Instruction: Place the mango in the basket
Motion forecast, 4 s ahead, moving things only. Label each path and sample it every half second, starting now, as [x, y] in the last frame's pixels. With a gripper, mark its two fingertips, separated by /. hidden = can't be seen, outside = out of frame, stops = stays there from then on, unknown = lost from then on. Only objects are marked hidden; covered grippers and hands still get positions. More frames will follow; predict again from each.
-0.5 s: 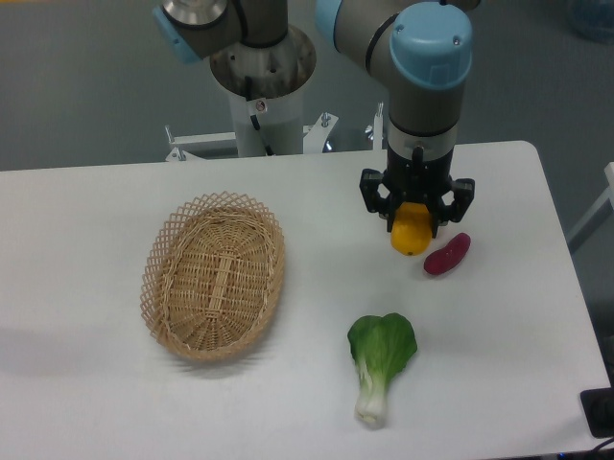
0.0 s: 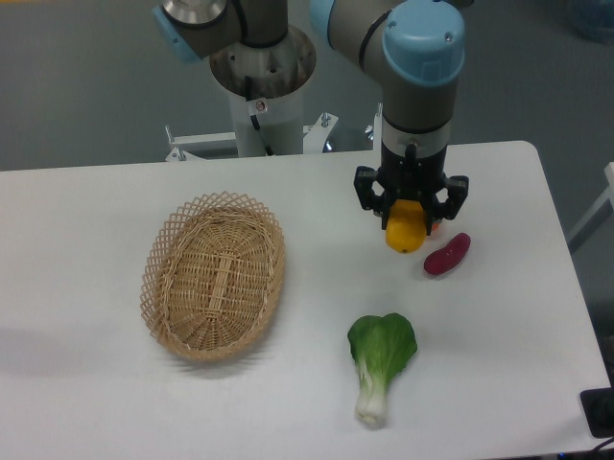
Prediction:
yellow mango: [408, 222] [333, 247] [259, 272] [218, 278] [212, 278] [216, 286] stops
gripper: [423, 231]/[391, 227] [369, 237]/[338, 233] [273, 277]/[244, 275] [226, 296]/[199, 290] [222, 295]/[195, 288] [234, 299]/[185, 287] [277, 300]/[224, 294] [395, 271]/[335, 265] [456, 219]/[400, 197]

